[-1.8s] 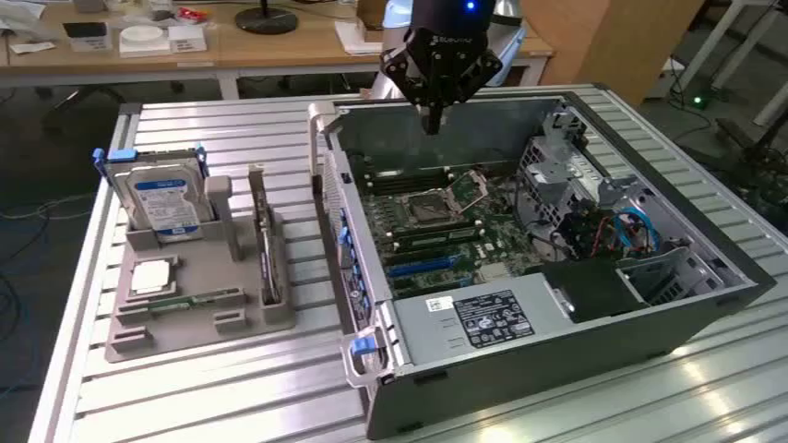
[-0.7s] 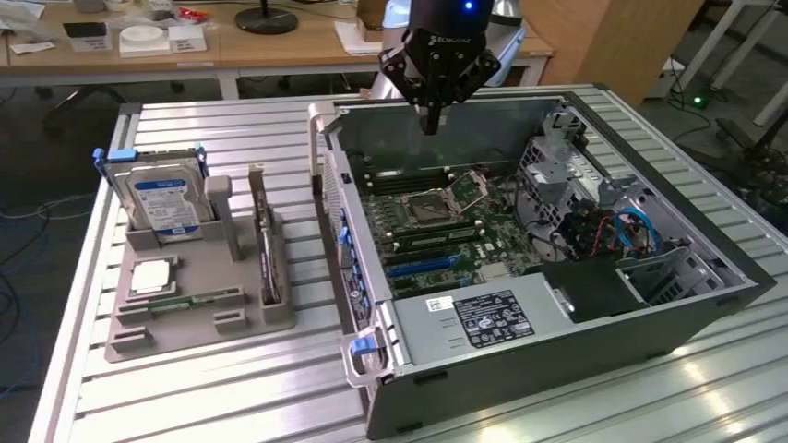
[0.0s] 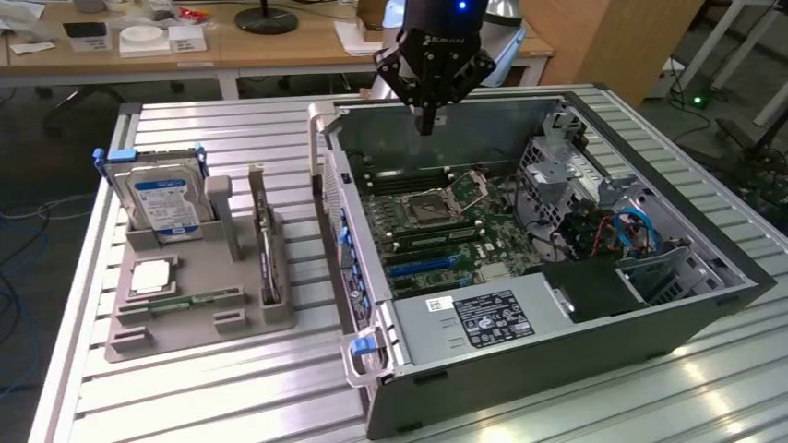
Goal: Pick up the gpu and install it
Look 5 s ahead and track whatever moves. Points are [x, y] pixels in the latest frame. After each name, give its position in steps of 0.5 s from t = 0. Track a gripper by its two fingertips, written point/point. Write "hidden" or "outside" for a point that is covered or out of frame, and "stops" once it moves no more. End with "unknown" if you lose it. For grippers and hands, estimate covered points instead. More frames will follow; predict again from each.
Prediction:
gripper: [423, 131]/[423, 131] [420, 131]/[420, 131] [416, 132]/[416, 132] [413, 132]/[413, 132] [409, 132]/[409, 132] [406, 132]/[406, 132] [403, 133]/[403, 133] [401, 133]/[400, 133] [397, 133]/[397, 133] stops

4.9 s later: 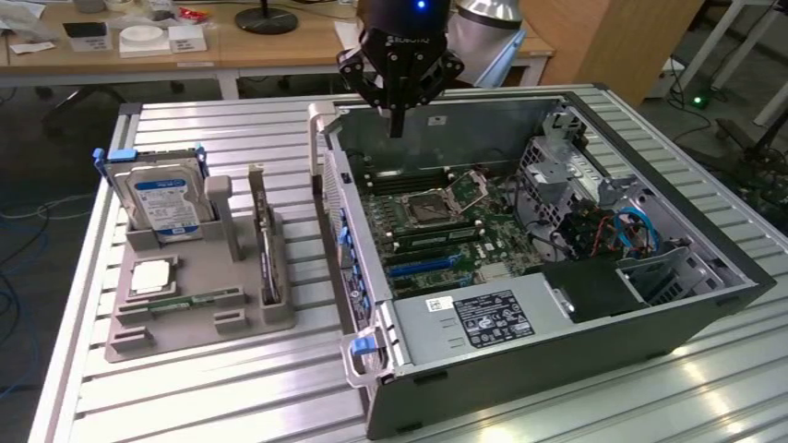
gripper: [393, 134]/[393, 134] [390, 134]/[390, 134] [387, 134]/[387, 134] [385, 134]/[385, 134] [381, 134]/[381, 134] [379, 135]/[379, 135] [376, 135]/[376, 135] [373, 135]/[373, 135] [370, 135]/[370, 135] stops

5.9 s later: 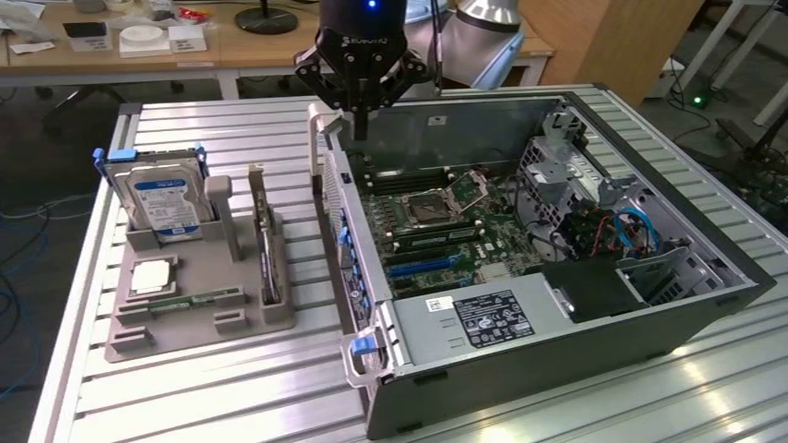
gripper: [358, 136]/[358, 136] [355, 137]/[354, 137] [351, 137]/[351, 137] [347, 137]/[347, 137] [343, 138]/[343, 138] [339, 138]/[339, 138] [334, 138]/[334, 138] [330, 139]/[330, 139] [325, 139]/[325, 139] [320, 139]/[320, 139] [315, 140]/[314, 140]

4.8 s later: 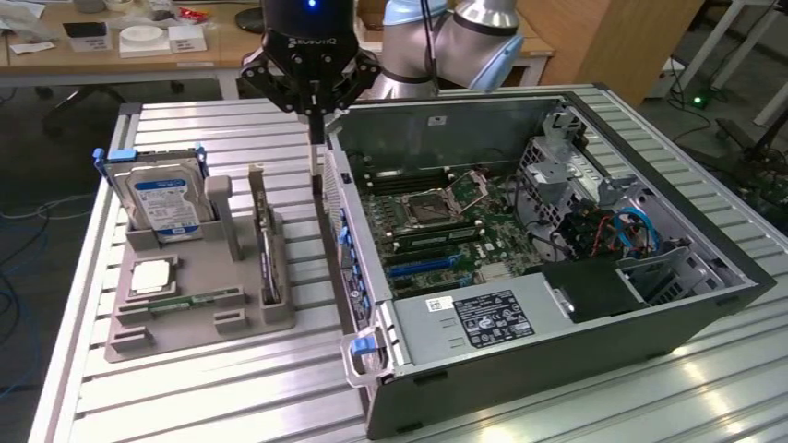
gripper: [317, 140]/[316, 140] [311, 140]/[311, 140] [305, 141]/[305, 141] [299, 141]/[299, 141] [291, 142]/[291, 142] [283, 143]/[283, 143] [275, 143]/[274, 143] [265, 144]/[265, 144] [256, 145]/[256, 145] [246, 146]/[246, 146] [239, 146]/[239, 146]

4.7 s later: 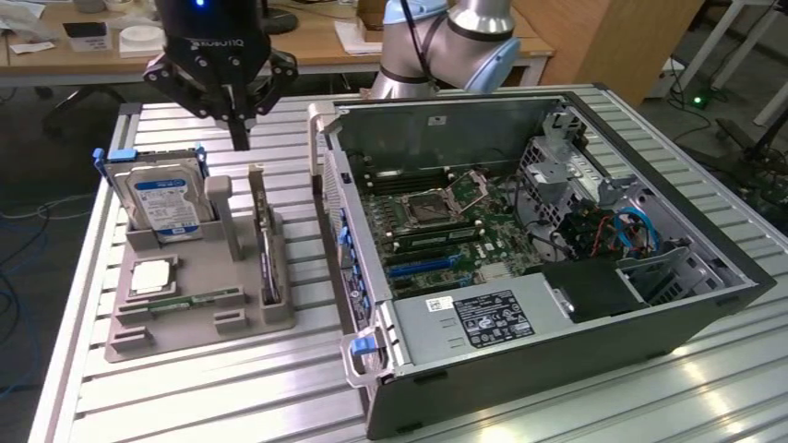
gripper: [242, 146]/[242, 146] [239, 146]/[239, 146] [239, 146]/[239, 146] [239, 146]/[239, 146] [240, 146]/[239, 146] [250, 146]/[228, 147] [258, 144]/[219, 146] [263, 143]/[213, 147] [263, 147]/[214, 151] [264, 151]/[215, 156] [265, 156]/[216, 161]

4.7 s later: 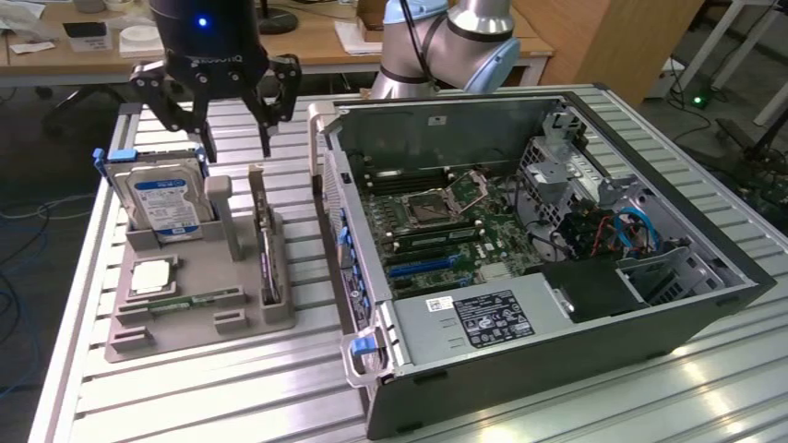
gripper: [264, 153]/[215, 157] [265, 158]/[216, 163] [265, 161]/[217, 166] [266, 163]/[217, 168] [266, 166]/[218, 171] [267, 170]/[219, 175] [267, 173]/[220, 178] [268, 177]/[221, 182] [268, 181]/[222, 186] [269, 183]/[223, 188] [270, 187]/[224, 193]

